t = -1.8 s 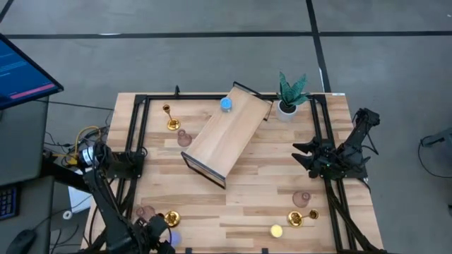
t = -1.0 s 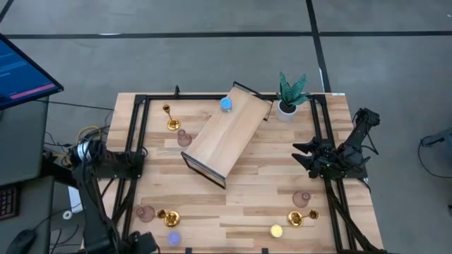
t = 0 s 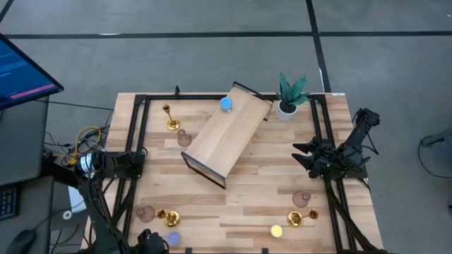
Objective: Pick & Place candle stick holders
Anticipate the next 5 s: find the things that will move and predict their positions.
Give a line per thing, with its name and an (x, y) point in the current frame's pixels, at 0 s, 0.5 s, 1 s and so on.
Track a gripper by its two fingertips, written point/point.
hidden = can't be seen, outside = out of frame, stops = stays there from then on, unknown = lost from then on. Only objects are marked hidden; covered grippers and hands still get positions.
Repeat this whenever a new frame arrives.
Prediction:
purple candle in glass: (174, 238) (174, 238) (174, 238) (174, 238) (174, 238) (174, 238) (174, 238) (174, 238) (173, 240) (168, 248) (159, 209)
robot's left gripper: (167, 253)/outside outside (164, 240)/outside (168, 231)/(170, 246) (171, 234)/(173, 249) (174, 232)/(176, 247) (176, 231)/(178, 246) (175, 232)/(177, 245) (175, 238)/(177, 250) (174, 247)/outside (164, 212)/(160, 229)

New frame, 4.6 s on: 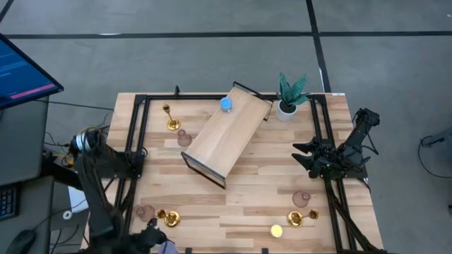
purple candle in glass: (167, 250) (157, 199) (186, 157) (215, 115) (218, 113) (220, 113) (219, 114) (219, 115) (217, 117) (215, 121) (213, 123)
robot's left gripper: (173, 247)/outside (164, 189)/(162, 205) (180, 107)/(189, 117) (215, 111)/(223, 119) (216, 109)/(224, 117) (217, 108)/(224, 116) (219, 104)/(226, 112) (219, 100)/(226, 108) (213, 117)/(219, 127) stops

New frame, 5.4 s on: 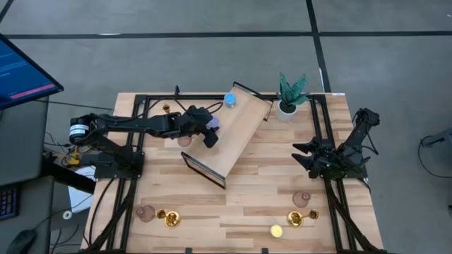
robot's left gripper: (212, 118)/(218, 127) (213, 118)/(220, 129) (206, 119)/(212, 132) (184, 156)/(178, 168) (165, 161)/(161, 167) (155, 156)/(155, 156) (160, 159)/(160, 159) (163, 163)/(163, 163) stops
robot's right gripper: (292, 154)/(293, 145) (292, 154)/(293, 145) (292, 154)/(293, 145) (292, 154)/(293, 145) (292, 154)/(293, 145) (301, 142)/(298, 138) (330, 116)/(318, 115) (326, 119)/(321, 107) (298, 139)/(302, 119) (264, 175)/(264, 156) (261, 199)/(256, 180)

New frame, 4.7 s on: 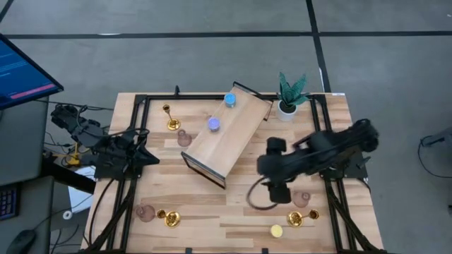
robot's right gripper: (262, 183)/(261, 165) (263, 210)/(255, 191) (272, 234)/(262, 214) (276, 238)/(267, 219) (278, 241)/(268, 222) (280, 242)/(271, 223) (278, 241)/(271, 225) (277, 238)/(272, 228) (272, 229)/(268, 219) (270, 220)/(268, 211) (279, 236)/(270, 216)

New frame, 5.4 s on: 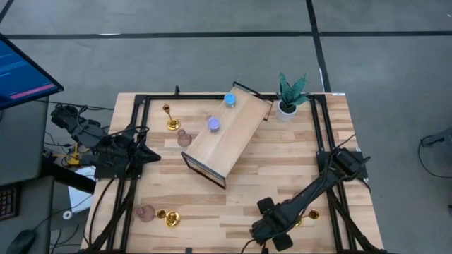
yellow candle in glass: hidden hidden hidden hidden hidden hidden (215, 142) (207, 144) (203, 147) stops
robot's left gripper: (164, 159)/(164, 160) (164, 159)/(164, 160) (164, 159)/(164, 160) (164, 159)/(164, 160) (164, 159)/(164, 160) (165, 157)/(165, 158) (166, 152)/(166, 153) (161, 147)/(161, 147) (163, 150)/(163, 151) stops
robot's right gripper: (276, 237)/(268, 218) (276, 234)/(269, 219) (274, 232)/(270, 221) (267, 221)/(263, 210) (254, 193)/(252, 181) (236, 162)/(236, 150) (216, 144)/(217, 133) (202, 149)/(203, 138) (201, 153)/(201, 143) (201, 151)/(202, 140) (201, 149)/(202, 138)

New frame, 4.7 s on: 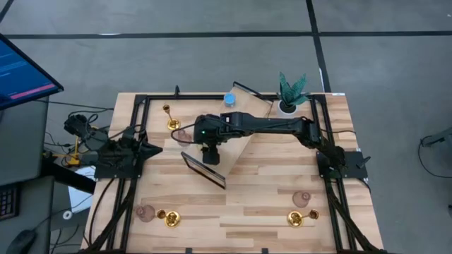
robot's right gripper: (202, 150)/(202, 139) (200, 149)/(201, 138) (199, 153)/(199, 141) (197, 153)/(197, 140) (197, 144)/(196, 131) (206, 145)/(206, 144) (206, 148)/(206, 148) (215, 146)/(215, 146) (207, 146)/(207, 146) stops

